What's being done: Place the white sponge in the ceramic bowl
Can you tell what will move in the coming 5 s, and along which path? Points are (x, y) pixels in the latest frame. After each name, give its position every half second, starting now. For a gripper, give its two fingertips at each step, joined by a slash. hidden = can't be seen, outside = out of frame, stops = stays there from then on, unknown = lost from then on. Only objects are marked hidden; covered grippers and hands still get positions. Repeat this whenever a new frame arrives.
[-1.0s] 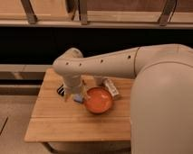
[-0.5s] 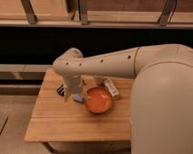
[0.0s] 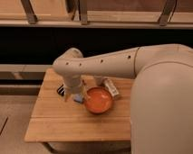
robot's right gripper: (67, 101)/(86, 99) (67, 101)/(86, 99) (67, 101)/(86, 99) (64, 98)/(82, 93) (57, 93)/(72, 85) (58, 94)/(73, 87) (62, 95)/(76, 88) (70, 93)/(83, 86) (72, 91)/(85, 83) (75, 91)/(88, 84) (74, 91)/(87, 84)

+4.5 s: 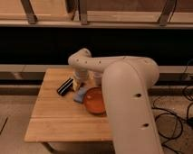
pale blue-white sponge: (81, 95) (81, 95) (81, 95) (81, 94) (81, 94) (81, 93) (80, 91) (79, 88) (82, 90) (90, 94) (98, 98)
robot's right gripper: (75, 91)/(88, 84) (74, 91)/(87, 84) (71, 92)/(82, 84) (74, 95)/(85, 87) (75, 97)/(86, 89) (78, 93)/(82, 91) (79, 91)/(80, 90) (78, 85)/(78, 84) (78, 78)/(79, 78) (87, 85)/(88, 85) (99, 92)/(100, 91)

